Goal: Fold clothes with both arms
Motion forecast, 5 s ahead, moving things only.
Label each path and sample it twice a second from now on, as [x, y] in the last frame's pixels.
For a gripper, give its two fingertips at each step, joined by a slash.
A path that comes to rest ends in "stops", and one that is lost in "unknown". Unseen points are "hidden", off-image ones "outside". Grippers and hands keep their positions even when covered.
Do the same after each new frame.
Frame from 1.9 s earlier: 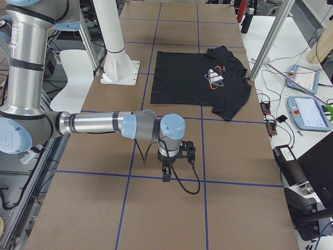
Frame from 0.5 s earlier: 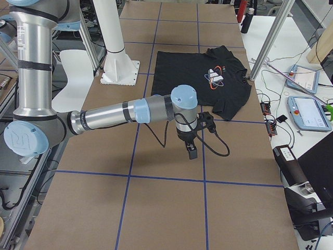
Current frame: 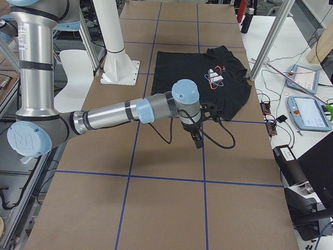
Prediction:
robot's left gripper: outside outside outside outside/[199, 3] [204, 6]/[198, 9] stops
robot's right gripper: [191, 129]/[199, 146] [192, 116]/[197, 132] [181, 102]/[183, 116] [170, 100]/[170, 114] [162, 100]/[160, 112] [158, 96]/[157, 106] [155, 97]/[155, 105] [154, 98]/[154, 103] [154, 100]/[153, 103] [153, 100]/[153, 102] [156, 97]/[155, 102]

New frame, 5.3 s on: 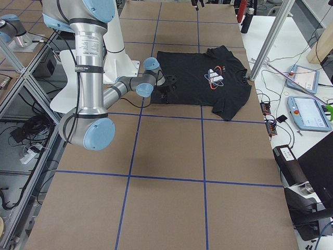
robot's right gripper: [168, 94]/[167, 103] [197, 88]/[198, 99] [219, 98]/[220, 109] [226, 110]/[227, 120] [227, 115]/[229, 123] [228, 115]/[229, 122] [228, 116]/[228, 121] [229, 114]/[229, 114] [228, 94]/[228, 94] [225, 83]/[225, 83] [226, 79]/[226, 79]

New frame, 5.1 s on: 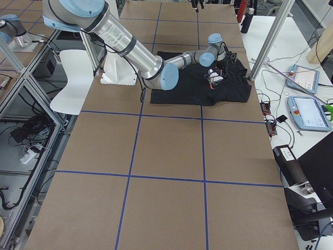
robot's left gripper: [203, 9]/[197, 13] [206, 12]/[201, 15] [218, 19]/[215, 24] [222, 29]/[221, 34] [223, 39]/[222, 44] [224, 43]/[224, 47] [223, 46]/[223, 49] [223, 47]/[223, 48] [224, 44]/[224, 44] [224, 43]/[224, 43] [222, 55]/[222, 55]
robot's right gripper: [226, 78]/[226, 78] [227, 71]/[225, 76] [223, 72]/[222, 80] [217, 86]/[219, 97] [214, 93]/[217, 104] stops

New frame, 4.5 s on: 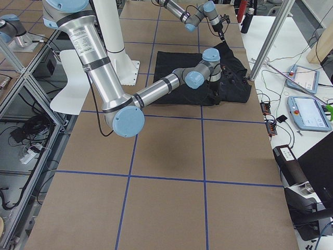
robot's left gripper: [224, 43]/[224, 43] [222, 56]/[222, 56] [222, 61]/[222, 61] [221, 56]/[222, 60] [210, 47]/[208, 52] [192, 44]/[189, 48] [172, 42]/[169, 45] [163, 45]/[162, 49] [160, 51]/[160, 53] stops
robot's right gripper: [214, 93]/[217, 104] [214, 94]/[217, 104] [214, 94]/[217, 105] [214, 93]/[216, 104] [208, 90]/[207, 101] [187, 85]/[186, 96] [168, 80]/[167, 91] [163, 78]/[163, 89] stops

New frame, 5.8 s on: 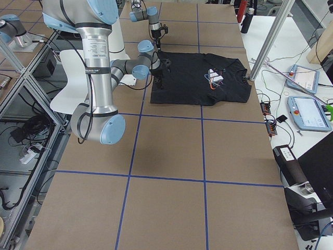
black printed T-shirt: [200, 79] [200, 79] [200, 79] [200, 79] [199, 79] [199, 79] [198, 78] [193, 77] [188, 75] [178, 74] [179, 76]
robot's left gripper: [160, 52]/[160, 52] [160, 51]/[160, 52] [160, 51]/[160, 51] [160, 51]/[160, 51] [161, 51]/[160, 51] [161, 51]/[161, 51] [161, 51]/[161, 51] [161, 50]/[161, 50] [156, 40]/[156, 40] [145, 35]/[145, 35] [150, 37]/[150, 37]
robot's right gripper: [163, 78]/[162, 89] [159, 85]/[159, 95] [154, 92]/[152, 102] [151, 97]/[150, 104] [151, 99]/[150, 103] [151, 101]/[150, 103] [151, 102]/[151, 103] [153, 101]/[153, 101] [144, 88]/[144, 89] [125, 75]/[125, 75] [139, 76]/[139, 76]

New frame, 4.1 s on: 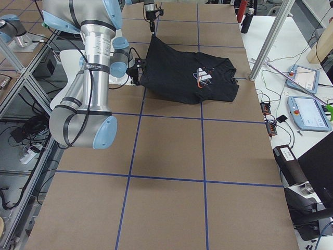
black printed T-shirt: [187, 74] [176, 74] [181, 76] [186, 78] [191, 78] [194, 79] [197, 79] [197, 78] [198, 78] stops
robot's left gripper: [154, 38]/[154, 38] [144, 35]/[144, 35] [154, 38]/[154, 38] [174, 37]/[174, 37] [189, 34]/[189, 34] [203, 36]/[203, 36] [209, 41]/[209, 41] [211, 46]/[211, 46] [215, 44]/[215, 44] [216, 43]/[216, 43] [212, 40]/[211, 43]
robot's right gripper: [138, 85]/[138, 85] [125, 74]/[125, 74] [144, 77]/[144, 77] [164, 78]/[164, 78] [180, 77]/[180, 77] [198, 76]/[198, 76] [211, 82]/[211, 82] [214, 92]/[214, 92] [217, 94]/[217, 94] [217, 97]/[217, 97] [215, 89]/[214, 96]

